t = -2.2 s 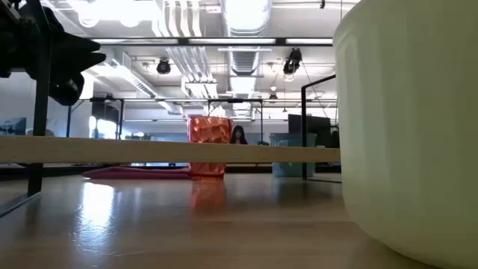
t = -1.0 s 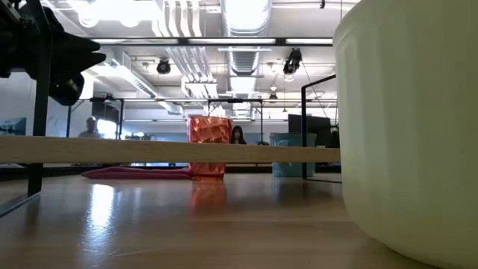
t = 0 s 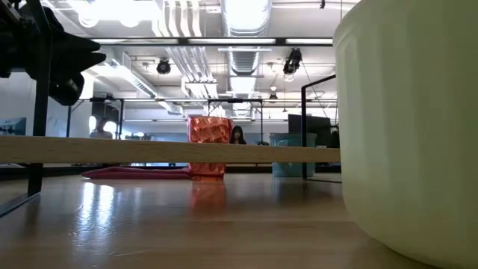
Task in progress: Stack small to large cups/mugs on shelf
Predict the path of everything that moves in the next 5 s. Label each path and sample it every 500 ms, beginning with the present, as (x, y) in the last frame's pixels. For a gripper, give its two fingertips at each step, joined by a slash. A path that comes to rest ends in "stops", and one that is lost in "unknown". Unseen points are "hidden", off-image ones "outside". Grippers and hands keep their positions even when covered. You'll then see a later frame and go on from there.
pale yellow mug: (422, 129) (422, 129) (422, 129) (422, 129) (422, 129) (422, 129) (422, 129) (422, 129) (422, 129) (413, 118) (373, 80)
left gripper: (101, 46)/(106, 57) (101, 29)/(105, 41) (100, 13)/(104, 26) (100, 4)/(104, 16) (100, 4)/(104, 16) (100, 4)/(104, 17) (102, 9)/(107, 21) (105, 17)/(109, 28) stops
right gripper: outside outside outside outside outside (303, 1)/(311, 20) outside outside outside (419, 46)/(444, 46) (386, 25)/(404, 25)

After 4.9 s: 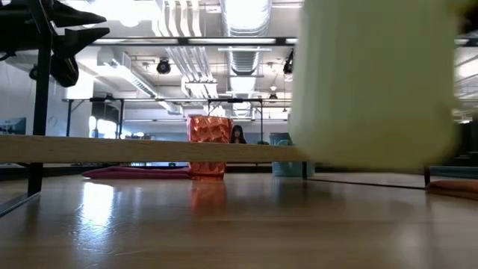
pale yellow mug: (378, 78) (355, 90) (332, 103) (326, 111) (331, 115) stops
right gripper: (392, 19)/(411, 19) (363, 48)/(378, 48) (334, 78)/(346, 78) (326, 94)/(336, 94) (328, 97)/(339, 97) (320, 92)/(335, 91) (313, 86)/(330, 84) (308, 114)/(331, 113) (305, 138)/(332, 138) (309, 146)/(329, 146) (312, 145)/(319, 145)

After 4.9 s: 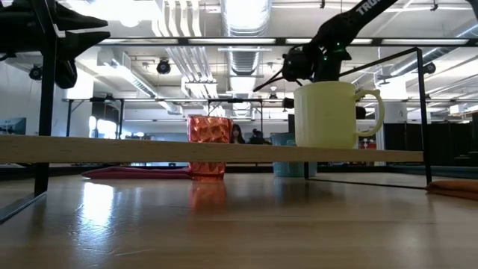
teal speckled mug: (294, 155) (292, 154) (270, 110) (241, 49) (231, 41) (235, 55) (256, 78) (260, 84) (261, 92) (268, 99) (270, 102)
right gripper: (313, 146)/(320, 146) (310, 144)/(316, 144) (288, 102)/(295, 102) (258, 41)/(266, 43) (247, 21)/(257, 23) (250, 28)/(262, 31) (266, 52)/(278, 55) (272, 61)/(284, 63) (273, 66)/(285, 67) (280, 71)/(292, 72) (278, 75)/(297, 76)

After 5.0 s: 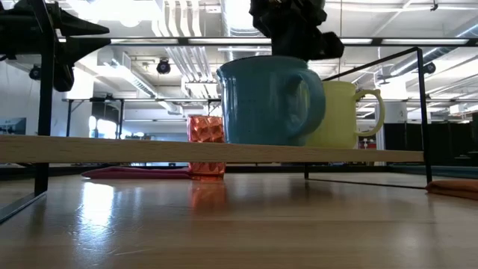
right gripper: (278, 75)/(297, 76) (256, 67)/(269, 66) (258, 79)/(278, 79) (258, 75)/(276, 75) (255, 70)/(269, 70) (252, 66)/(263, 66) (248, 66)/(258, 66) (246, 71)/(257, 71) (242, 74)/(255, 73) (240, 72)/(255, 71) (247, 79)/(266, 79)

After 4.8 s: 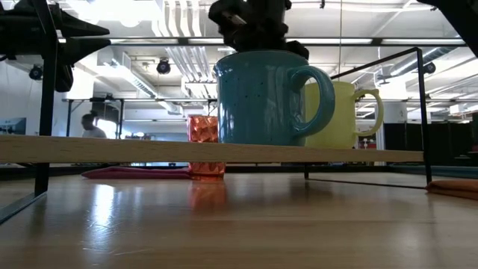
orange faceted tumbler: (208, 147) (208, 147) (208, 147) (208, 147) (208, 147) (208, 147) (206, 133) (194, 85) (171, 36) (150, 9) (155, 26)
left gripper: (110, 32)/(111, 43) (110, 33)/(111, 43) (110, 33)/(111, 43) (110, 33)/(111, 43) (110, 33)/(111, 43) (110, 33)/(111, 43) (109, 28)/(110, 39) (107, 22)/(109, 33) (107, 21)/(108, 31) (106, 19)/(108, 30) (104, 12)/(106, 19)
right gripper: (245, 78)/(264, 78) (249, 81)/(267, 81) (251, 78)/(267, 78) (244, 90)/(259, 90) (236, 106)/(249, 106) (227, 121)/(239, 121) (224, 111)/(231, 111) (210, 68)/(220, 71) (187, 26)/(202, 30) (170, 0)/(185, 0) (176, 14)/(192, 15)

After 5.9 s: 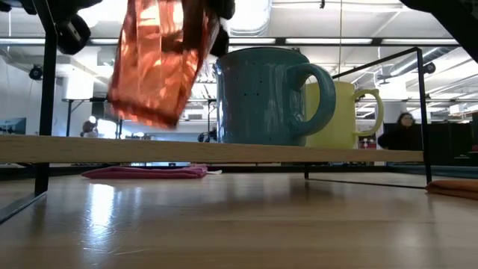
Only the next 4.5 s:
orange faceted tumbler: (164, 55) (137, 69) (130, 68) stops
left gripper: (101, 0)/(103, 0) (107, 0)/(109, 10) (108, 0)/(111, 13) (102, 0)/(105, 5) (94, 0)/(98, 0) (90, 0)/(94, 0) (91, 0)/(95, 0) (94, 0)/(98, 2) (99, 0)/(103, 5) (105, 0)/(108, 7)
right gripper: (187, 39)/(203, 43) (163, 40)/(184, 43) (154, 39)/(187, 45) outside outside outside outside outside outside (381, 0)/(391, 0)

